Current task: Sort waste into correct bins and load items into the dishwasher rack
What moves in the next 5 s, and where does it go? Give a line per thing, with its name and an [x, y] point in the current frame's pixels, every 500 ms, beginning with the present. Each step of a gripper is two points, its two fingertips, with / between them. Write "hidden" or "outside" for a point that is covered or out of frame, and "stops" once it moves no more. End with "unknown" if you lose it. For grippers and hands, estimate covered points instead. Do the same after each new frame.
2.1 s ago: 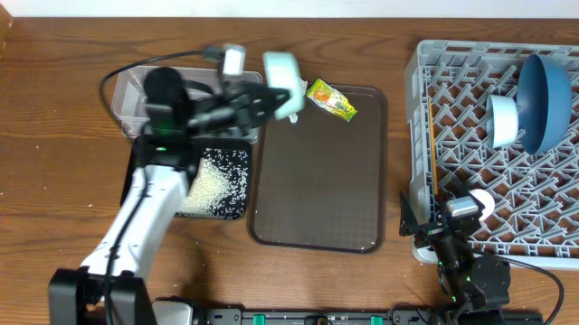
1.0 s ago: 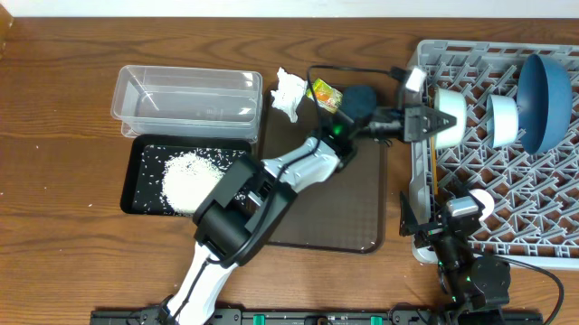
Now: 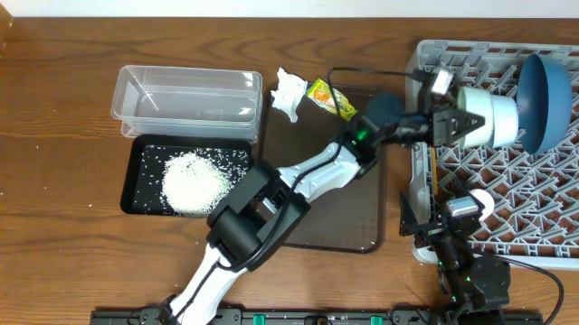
pale green bowl: [476, 117] [480, 123] [470, 137] [466, 141] stops
yellow snack wrapper: [331, 99] [331, 99] [331, 99] [331, 99] [331, 99] [330, 102] [332, 101] [336, 98] [341, 96] [346, 95] [349, 99]
robot's left gripper: [486, 118]/[486, 118] [489, 125]/[490, 125] [466, 111]/[477, 112] [410, 80]/[421, 74] [388, 66]/[397, 59] [320, 74]/[357, 75] [319, 94]/[346, 111] [334, 108]/[354, 123] [339, 109]/[354, 122] [330, 84]/[356, 104] [309, 86]/[334, 102]

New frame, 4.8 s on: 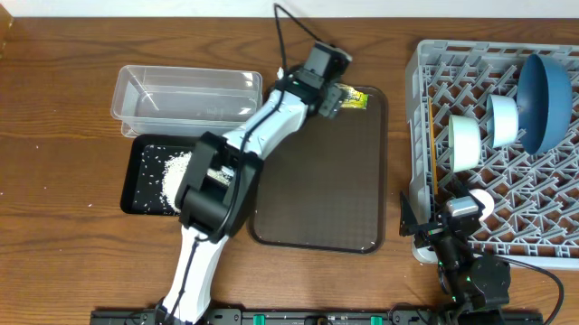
yellow snack wrapper: [345, 97] [355, 102] [340, 101] [256, 75] [212, 93] [216, 109] [216, 109] [216, 109] hidden hidden hidden
crumpled white napkin: [289, 94] [289, 94] [289, 94] [289, 94] [289, 94] [291, 93] [301, 88] [312, 82] [257, 96] [238, 107] [237, 108]
robot's left gripper: [309, 78]/[336, 96] [330, 97]/[337, 102] [318, 91]/[319, 91] [209, 61]/[210, 61] [212, 70]/[241, 74] [284, 87]/[310, 99] [292, 103]/[304, 110] [306, 102]/[307, 102] [242, 88]/[245, 89] [198, 78]/[241, 86] [165, 89]/[227, 97]

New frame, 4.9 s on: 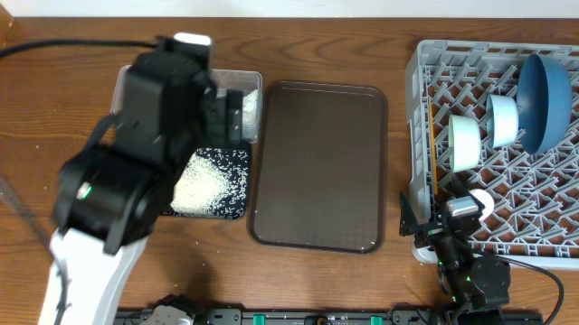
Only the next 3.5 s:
robot's left gripper: [172, 85]/[232, 93] [143, 117]/[208, 124] [127, 164]/[185, 161] [155, 183]/[204, 182] [169, 185]/[214, 185] stops

